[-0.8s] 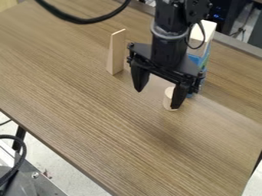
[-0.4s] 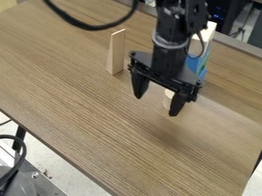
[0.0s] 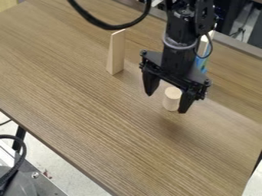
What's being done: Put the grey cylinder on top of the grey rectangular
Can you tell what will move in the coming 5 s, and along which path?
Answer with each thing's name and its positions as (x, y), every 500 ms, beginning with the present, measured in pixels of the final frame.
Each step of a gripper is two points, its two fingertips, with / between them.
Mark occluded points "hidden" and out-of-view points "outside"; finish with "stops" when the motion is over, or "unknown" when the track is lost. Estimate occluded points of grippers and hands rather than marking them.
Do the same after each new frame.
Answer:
wooden cylinder: (172, 99) (172, 99) (172, 99) (173, 99) (174, 100) (175, 101) (181, 103) (206, 72) (227, 34) (226, 16) (215, 11)
black robot gripper: (149, 95)/(182, 113) (155, 93)/(186, 111) (154, 92)/(183, 109) (156, 91)/(184, 108) (158, 96)/(184, 111) (160, 101)/(183, 114) (169, 106)/(190, 116) (190, 77)/(216, 84) (211, 40)/(239, 46) (210, 24)/(237, 29) (200, 19)/(224, 25)

